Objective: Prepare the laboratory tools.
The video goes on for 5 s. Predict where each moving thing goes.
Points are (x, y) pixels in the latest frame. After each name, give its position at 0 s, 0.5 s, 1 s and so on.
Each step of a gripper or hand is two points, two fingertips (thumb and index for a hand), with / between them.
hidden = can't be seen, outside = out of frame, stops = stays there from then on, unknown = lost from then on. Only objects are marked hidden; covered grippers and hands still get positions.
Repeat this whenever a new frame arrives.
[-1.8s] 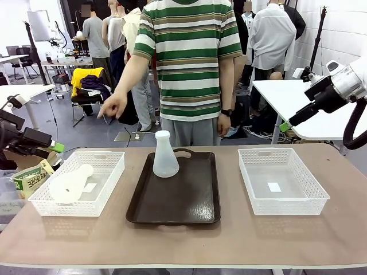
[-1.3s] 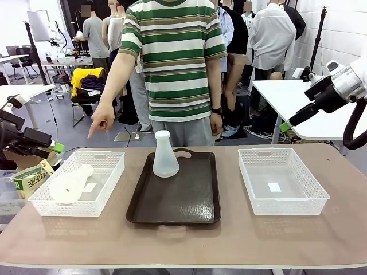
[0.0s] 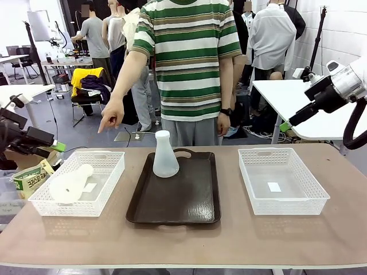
hand on the left: (116, 127)/(99, 132) (119, 125)/(102, 129) (122, 125)/(106, 130) (139, 130)/(134, 131) (156, 130)/(150, 131) (163, 130)/(157, 131) stops
hand on the right: (218, 133)/(221, 136) (227, 132)/(230, 135) (222, 133)/(225, 136) (221, 133)/(224, 136) (221, 134)/(224, 138) (221, 135)/(224, 138) (221, 135)/(224, 138) (221, 135)/(224, 138) (221, 135)/(224, 138) (221, 135)/(223, 138) (216, 133)/(218, 136)
robot's left gripper: (63, 150)/(49, 155) (89, 148)/(67, 149) (98, 151)/(76, 148) (96, 165)/(76, 162) (95, 173)/(75, 170) (97, 175)/(77, 172) (95, 177)/(80, 174) (94, 177)/(83, 176) stops

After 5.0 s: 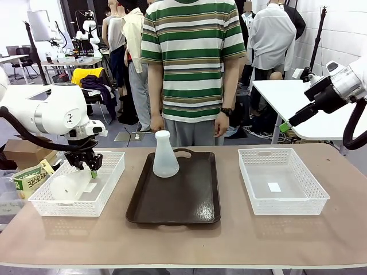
large translucent plastic conical flask: (69, 184) (69, 184) (69, 184) (69, 184) (71, 182) (72, 171) (82, 136) (91, 136) (103, 140) (139, 144) (164, 155)
hand on the left: (162, 131)/(157, 132) (159, 132)/(153, 133) (155, 134)/(150, 135) (142, 136)/(138, 137) (146, 136)/(142, 137) (155, 135)/(151, 136) (159, 134)/(155, 136) (161, 133)/(156, 134) (161, 132)/(156, 133) (162, 131)/(156, 132) (164, 129)/(158, 131)
hand on the right: (216, 133)/(218, 136) (207, 130)/(211, 136) (199, 126)/(204, 136) (195, 126)/(203, 137) (195, 126)/(202, 137) (198, 127)/(204, 137) (202, 126)/(206, 136) (203, 127)/(207, 137) (204, 128)/(207, 137) (206, 128)/(209, 138) (205, 126)/(207, 131)
robot's left gripper: (95, 178)/(84, 176) (95, 178)/(84, 176) (95, 178)/(84, 176) (95, 178)/(84, 176) (95, 178)/(84, 176) (96, 164)/(86, 162) (103, 125)/(97, 124) (111, 116)/(111, 114) (114, 122)/(114, 119) (151, 121)/(155, 115) (175, 142)/(181, 133)

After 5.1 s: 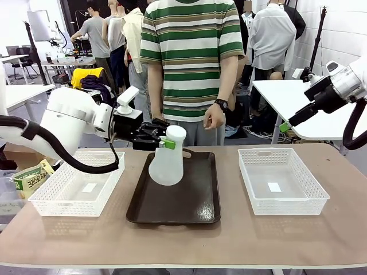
large translucent plastic conical flask: (167, 158) (187, 169) (197, 174) (195, 174) (193, 174) (189, 175) (185, 176) stops
hand on the left: (164, 129)/(158, 131) (166, 129)/(160, 131) (167, 130)/(161, 131) (168, 130)/(161, 131) (169, 131)/(162, 132) (170, 132)/(164, 133) (173, 135)/(168, 135) (176, 136)/(171, 136) (176, 136)/(170, 136) (176, 136)/(171, 136) (178, 138)/(173, 138)
hand on the right: (205, 125)/(206, 129) (219, 133)/(222, 135) (225, 132)/(228, 135) (226, 133)/(229, 136) (227, 135)/(229, 137) (228, 135)/(231, 138) (231, 135)/(234, 138) (234, 136)/(236, 139) (233, 136)/(236, 140) (234, 137)/(236, 140) (237, 140)/(240, 143)
robot's left gripper: (178, 144)/(183, 134) (195, 154)/(198, 143) (205, 161)/(207, 150) (210, 163)/(211, 153) (203, 161)/(203, 151) (198, 162)/(198, 153) (190, 165)/(190, 151) (183, 167)/(183, 153) stops

